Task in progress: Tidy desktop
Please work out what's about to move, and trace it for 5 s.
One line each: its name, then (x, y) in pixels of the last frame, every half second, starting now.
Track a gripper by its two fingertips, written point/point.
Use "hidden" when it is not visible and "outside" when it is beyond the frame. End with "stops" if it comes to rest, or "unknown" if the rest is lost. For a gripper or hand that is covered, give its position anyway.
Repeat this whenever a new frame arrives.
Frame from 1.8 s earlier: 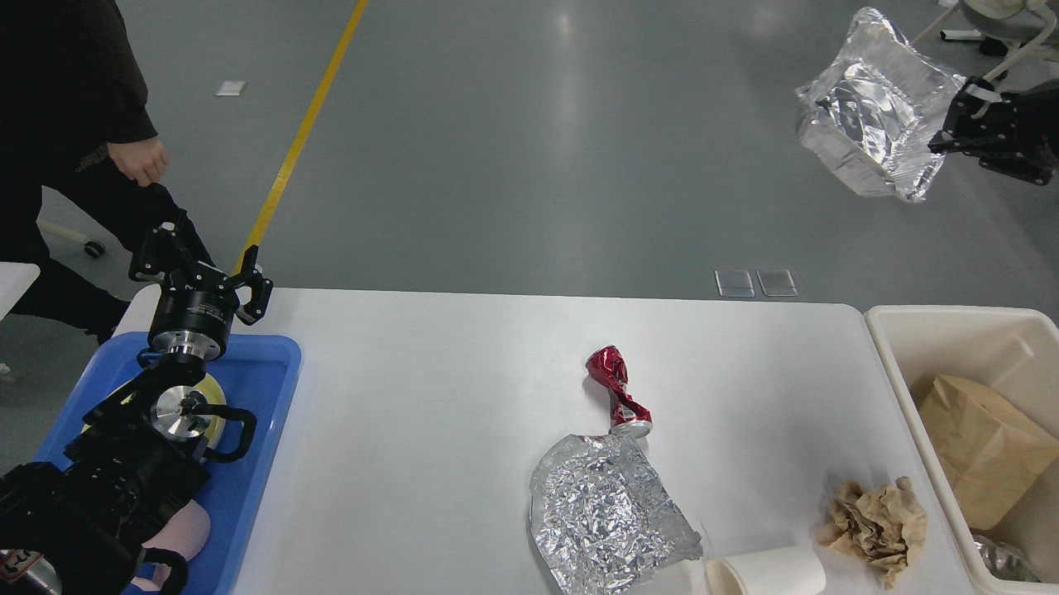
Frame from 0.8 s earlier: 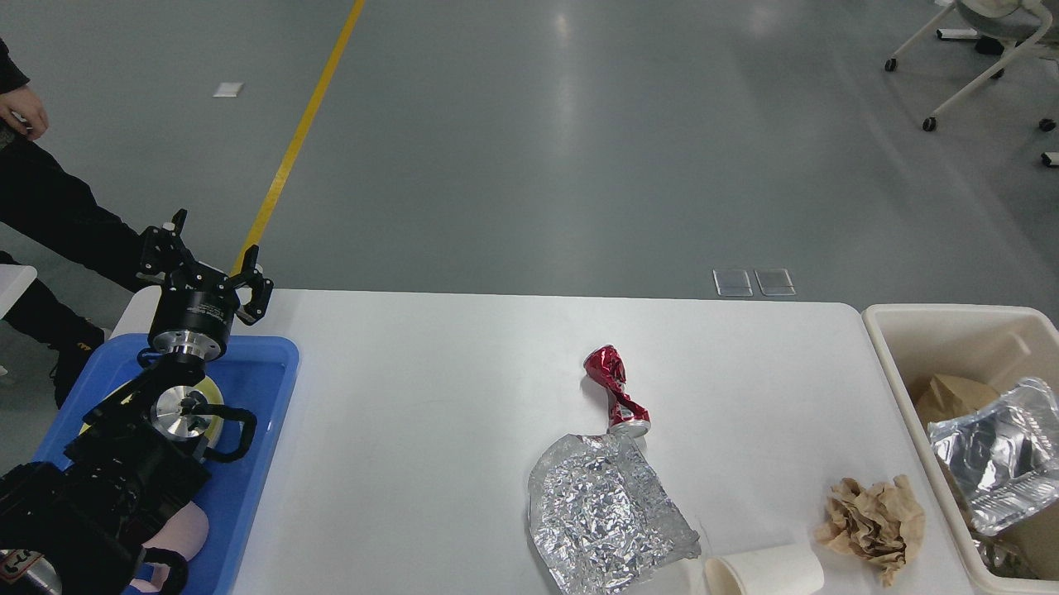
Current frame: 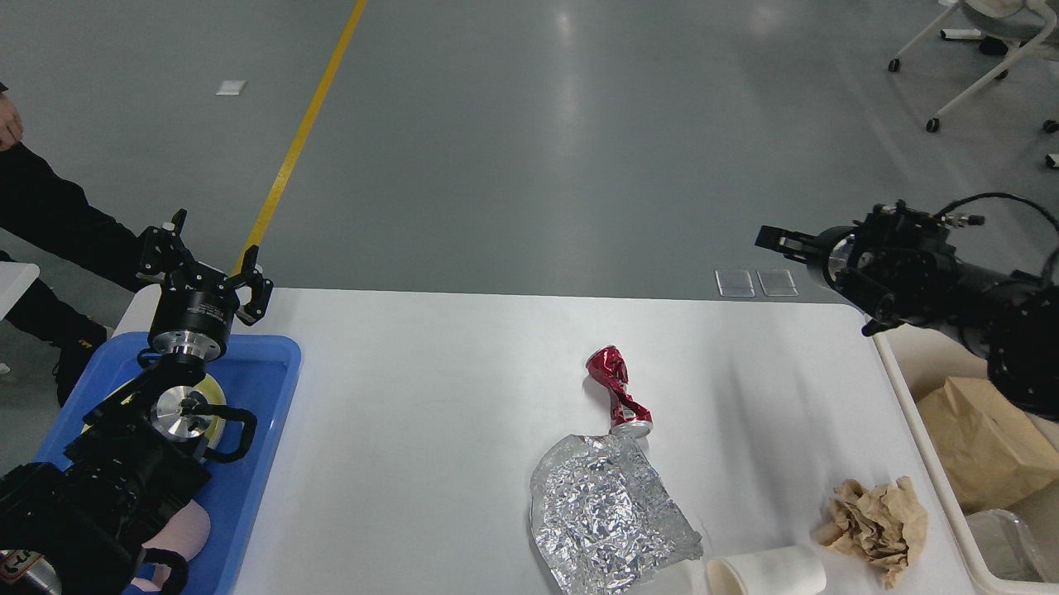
crushed red can: (619, 390) (619, 390) (619, 390) (619, 390) (619, 390) (623, 363) (642, 297) (748, 168) (961, 267) (1001, 430) hidden
robot's right gripper: (764, 239)/(825, 257) (597, 293)/(663, 278) (568, 321)/(637, 310) (583, 371)/(641, 365) (595, 389)/(636, 380) (622, 400)/(623, 400) (638, 290)/(638, 290) (720, 157)/(720, 157) (976, 264)/(982, 266) (1004, 387)/outside (926, 305)/(988, 343)

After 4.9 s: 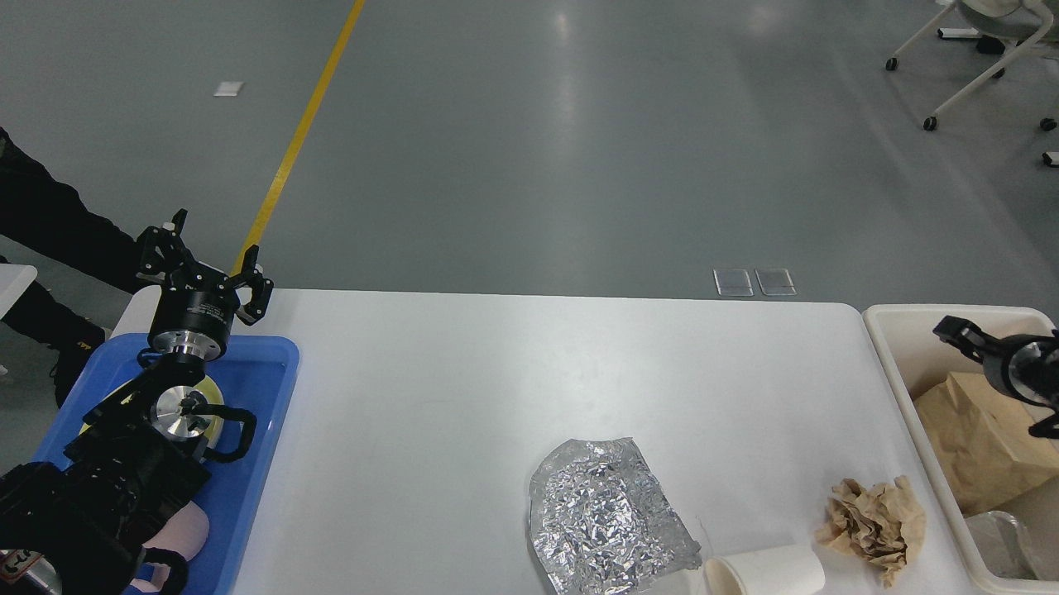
crumpled brown paper: (875, 526) (875, 526) (875, 526) (875, 526) (875, 526) (873, 532) (857, 458) (823, 320) (789, 182) (989, 293) (1042, 376)
robot's right gripper: (948, 335)/(1010, 376) (811, 242)/(877, 273) (792, 267)/(867, 289) (922, 446)/(1004, 476) (878, 475)/(954, 510) (847, 520)/(917, 559) (873, 530)/(873, 530) (817, 388)/(817, 388) (793, 189)/(793, 189) (984, 268)/(1004, 278) (1049, 362)/outside

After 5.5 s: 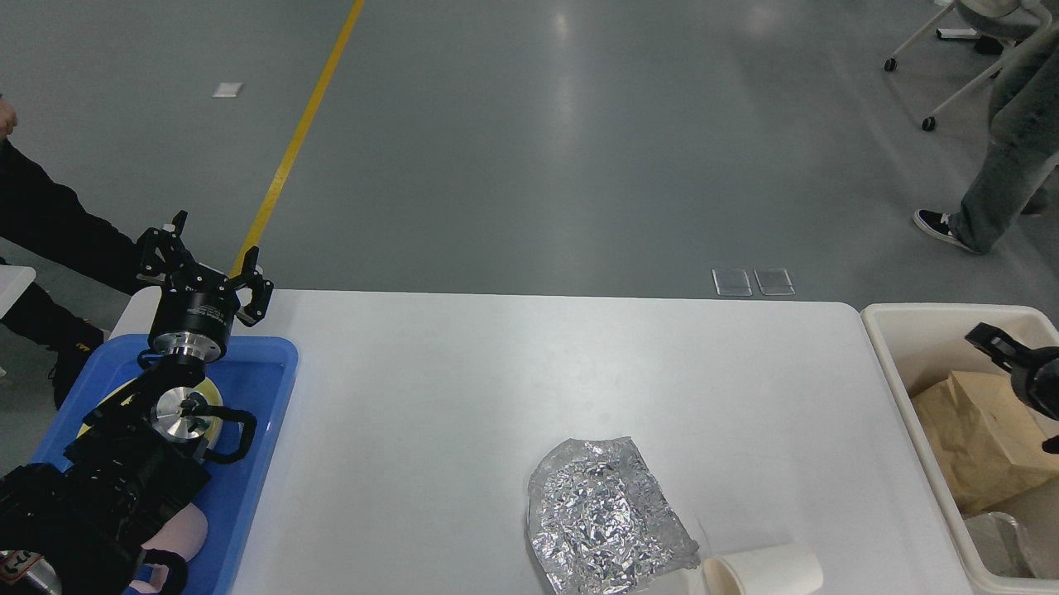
crinkled foil sheet: (607, 519) (607, 519) (607, 519) (607, 519) (607, 519) (607, 519) (606, 503) (597, 413) (658, 206) (773, 161) (1005, 289)
robot's right gripper: (1005, 352)/outside (773, 271)/(837, 290) (649, 366)/(723, 364) (631, 446)/(708, 439) (630, 478)/(696, 477) (651, 510)/(665, 509) (648, 505)/(648, 505) (643, 409)/(643, 409) (699, 240)/(699, 240) (824, 187)/(824, 187) outside

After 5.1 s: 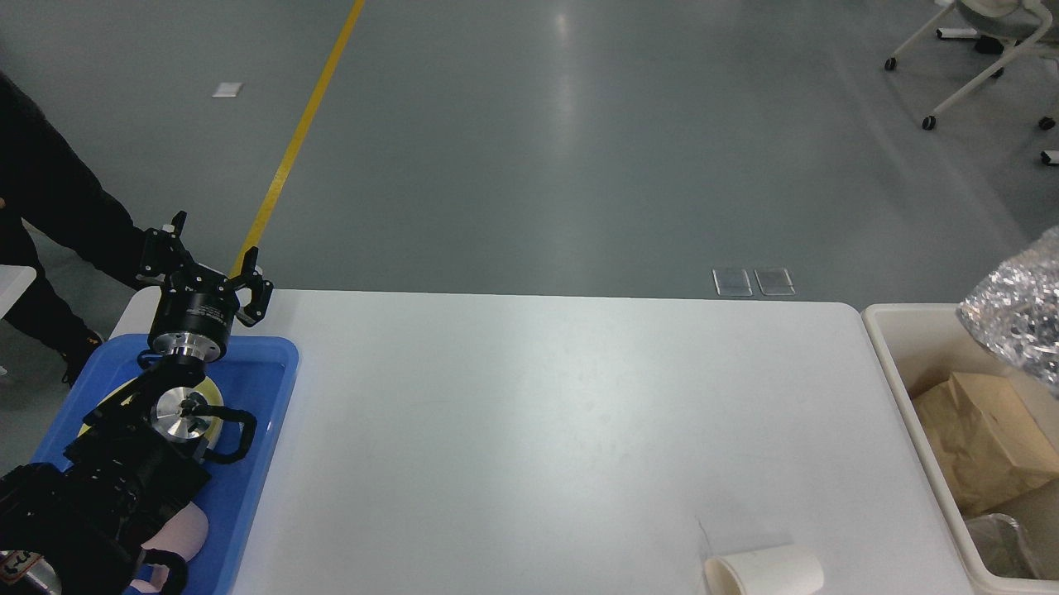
crinkled foil sheet: (1039, 307) (1033, 447) (1008, 545) stops
robot's right gripper: outside outside (923, 328)/(988, 366) (677, 273)/(743, 281) (708, 320)/(792, 325) (739, 368)/(822, 381) (750, 404)/(831, 424) (791, 429)/(872, 466) (782, 508)/(854, 563) (758, 528)/(814, 593) (745, 560)/(772, 593)

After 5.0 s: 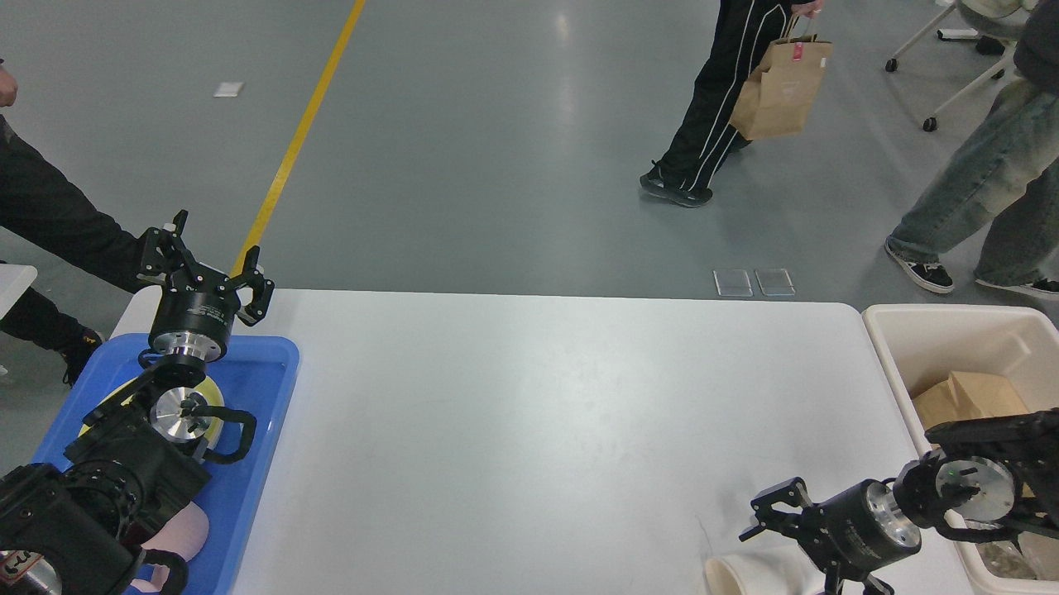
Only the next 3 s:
white paper cup: (766, 574) (740, 544) (761, 315) (872, 247) hidden hidden hidden
robot's right gripper: (741, 552)/outside (745, 545)/(745, 545) (764, 343)/(764, 343) (892, 243)/(892, 243) outside (1042, 356)/outside (990, 155)/(928, 208)

